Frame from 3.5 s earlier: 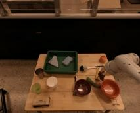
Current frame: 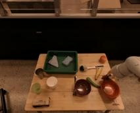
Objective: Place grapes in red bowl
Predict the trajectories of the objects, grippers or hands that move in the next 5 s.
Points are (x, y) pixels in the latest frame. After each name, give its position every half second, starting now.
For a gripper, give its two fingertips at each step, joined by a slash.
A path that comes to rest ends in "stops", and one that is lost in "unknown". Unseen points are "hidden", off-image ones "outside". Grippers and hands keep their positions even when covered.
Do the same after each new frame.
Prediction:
bunch of dark grapes: (106, 77) (106, 77) (107, 77) (107, 77) (109, 77) (110, 79) (108, 83) (108, 86) (109, 88) (110, 89) (110, 88)
robot's right gripper: (110, 76)/(109, 75) (111, 77)/(109, 75) (111, 77)/(109, 75) (111, 76)/(111, 75) (111, 74)/(110, 73) (111, 76)/(111, 75) (111, 80)/(110, 79) (110, 83)/(109, 82) (110, 85)/(109, 84) (116, 89)/(107, 82) (120, 90)/(105, 80)

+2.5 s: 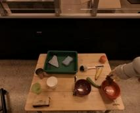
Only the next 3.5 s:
bunch of dark grapes: (110, 79) (108, 83) (108, 86) (109, 88) (110, 89) (110, 88) (109, 87) (109, 87)
robot's right gripper: (111, 76)/(111, 75) (111, 80)/(110, 79) (110, 83)/(109, 82) (110, 85)/(109, 84) (116, 89)/(107, 82) (120, 90)/(105, 80) (121, 90)/(106, 79) (122, 89)/(107, 78)

